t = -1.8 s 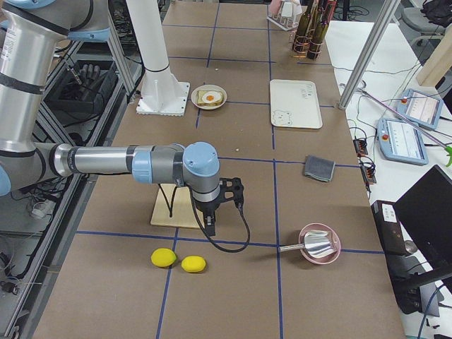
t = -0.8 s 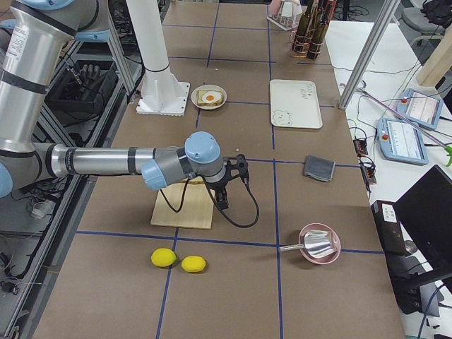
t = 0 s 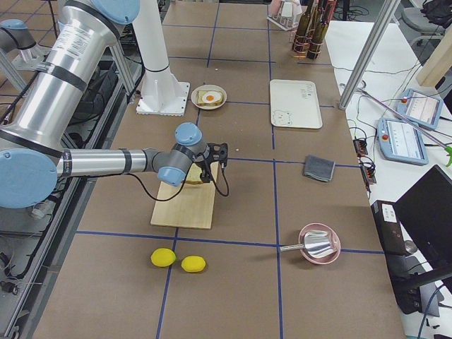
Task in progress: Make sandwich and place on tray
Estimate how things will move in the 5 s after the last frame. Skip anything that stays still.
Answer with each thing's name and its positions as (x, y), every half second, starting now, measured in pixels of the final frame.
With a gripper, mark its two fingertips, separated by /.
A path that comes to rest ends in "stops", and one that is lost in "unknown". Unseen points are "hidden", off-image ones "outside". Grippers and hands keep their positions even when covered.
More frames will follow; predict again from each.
plain bread slice: (191, 176) (191, 176) (191, 176) (191, 174) (191, 172) (195, 151) (202, 117) (207, 100) (207, 96) stops
robot's right gripper: (212, 162)/(210, 180) (204, 169)/(202, 184) (199, 174)/(198, 186) (197, 177)/(196, 184) (197, 178)/(197, 179) (196, 155)/(196, 156) (202, 122)/(202, 123) (205, 101)/(206, 102) (207, 93)/(207, 94) (208, 93)/(208, 98) (215, 87)/(216, 101)

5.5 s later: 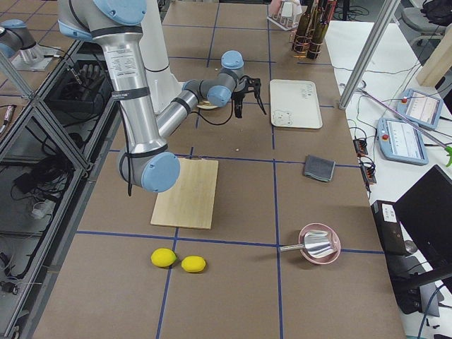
plain bread slice: hidden hidden hidden (206, 93) (206, 93) (206, 93) (206, 93) (206, 92) (216, 91) (247, 91) (271, 92)
round white plate: (209, 97) (209, 97) (209, 97) (209, 97) (209, 97) (209, 97) (209, 97) (209, 97) (219, 96) (250, 95) (274, 96)
bread slice with fried egg: (210, 97) (210, 97) (210, 97) (210, 97) (210, 97) (210, 97) (210, 97) (209, 97) (219, 97) (251, 96) (275, 96)
robot's left gripper: outside outside (266, 4)/(257, 8) (243, 38)/(237, 40) (219, 64)/(216, 67) (212, 82)/(211, 85) (212, 86)/(211, 88) (212, 87)/(212, 87) (216, 83)/(216, 83) (247, 80)/(247, 80) (283, 86)/(283, 86)
robot's right gripper: (240, 102)/(239, 118) (246, 144)/(251, 160) (226, 199)/(232, 220) (207, 222)/(210, 246) (204, 226)/(206, 250) (203, 230)/(204, 255) (203, 232)/(204, 257) (203, 233)/(203, 258) (203, 233)/(203, 258) (200, 237)/(199, 263) (198, 238)/(197, 264)

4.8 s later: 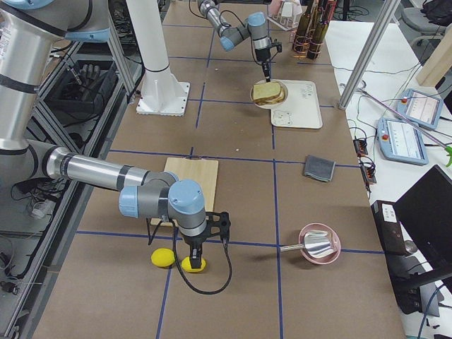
plain bread slice: (266, 91) (278, 94) (291, 96) stops
round white plate: (269, 95) (280, 98) (292, 100) stops
bread slice with fried egg: (270, 95) (281, 98) (292, 101) stops
robot's left gripper: (270, 83)/(270, 83) (293, 85)/(293, 85) (294, 84)/(294, 85) (288, 63)/(286, 69) (274, 31)/(267, 37) (264, 6)/(257, 12) outside/(246, 1) outside stops

